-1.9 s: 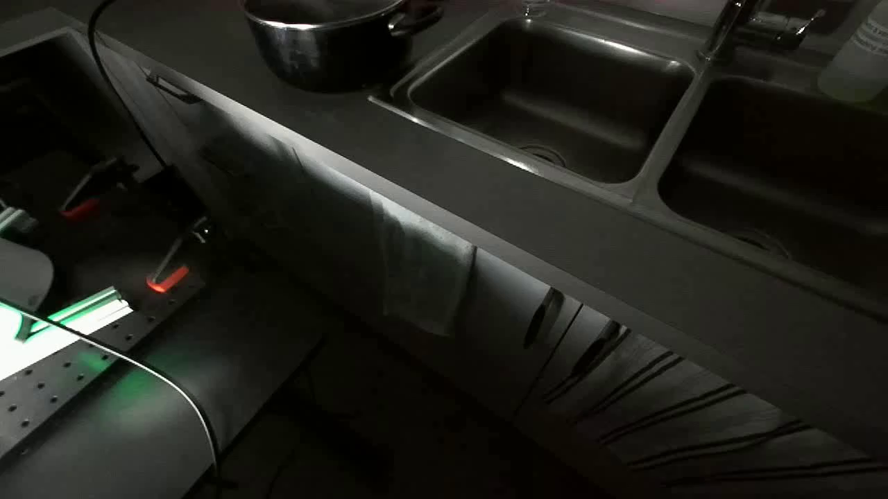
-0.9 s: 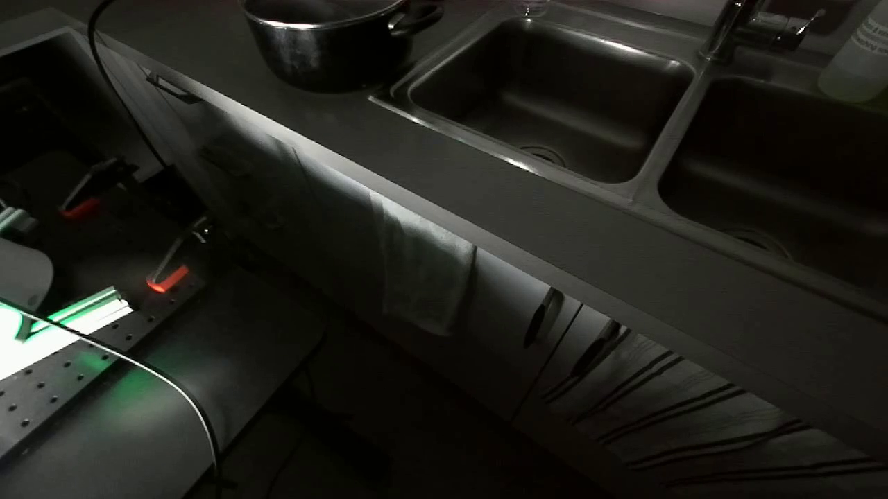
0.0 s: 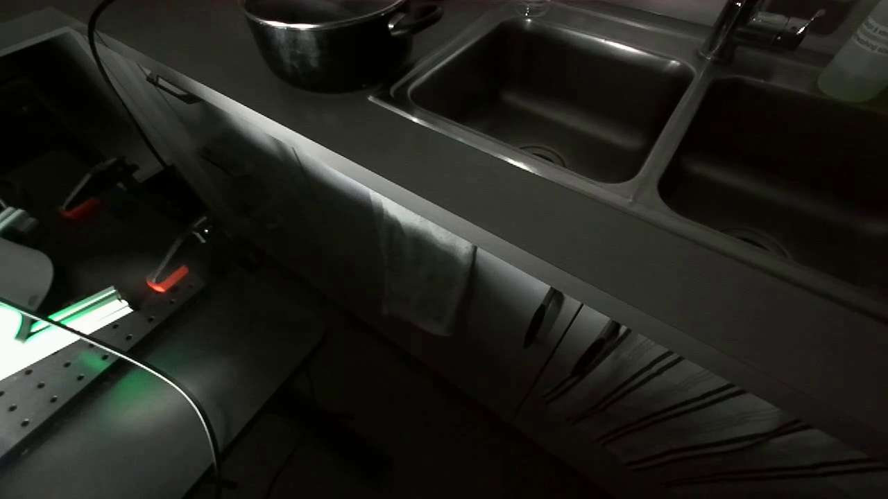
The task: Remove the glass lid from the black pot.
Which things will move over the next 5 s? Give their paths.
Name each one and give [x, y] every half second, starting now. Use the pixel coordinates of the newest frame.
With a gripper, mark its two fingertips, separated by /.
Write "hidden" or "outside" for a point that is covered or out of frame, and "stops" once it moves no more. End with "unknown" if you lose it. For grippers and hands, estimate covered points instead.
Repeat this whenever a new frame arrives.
glass lid with black knob: [323, 3] [323, 3] [323, 3] [323, 3] [323, 2] [323, 0] hidden hidden hidden [408, 18] [448, 74]

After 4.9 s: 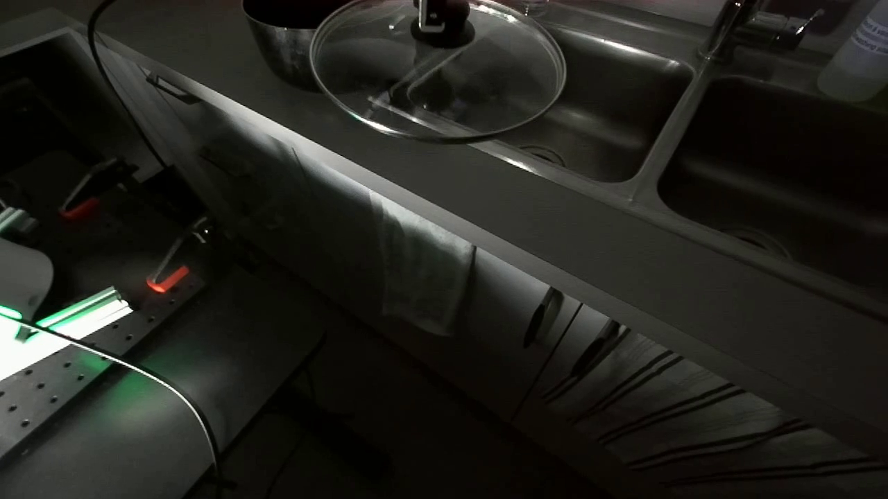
glass lid with black knob: [438, 67] [473, 94] [498, 115] [484, 111] [463, 115] [440, 123] [443, 135] [446, 147] stops
black robot gripper: [431, 32]/[452, 17] [466, 63]/[485, 47] [493, 90]/[509, 73] [479, 89]/[494, 74] [456, 97]/[471, 82] [432, 106]/[447, 91] [434, 120]/[450, 104] [437, 133]/[453, 116] [441, 130]/[456, 112] [445, 126]/[456, 105] [446, 101]/[450, 77]

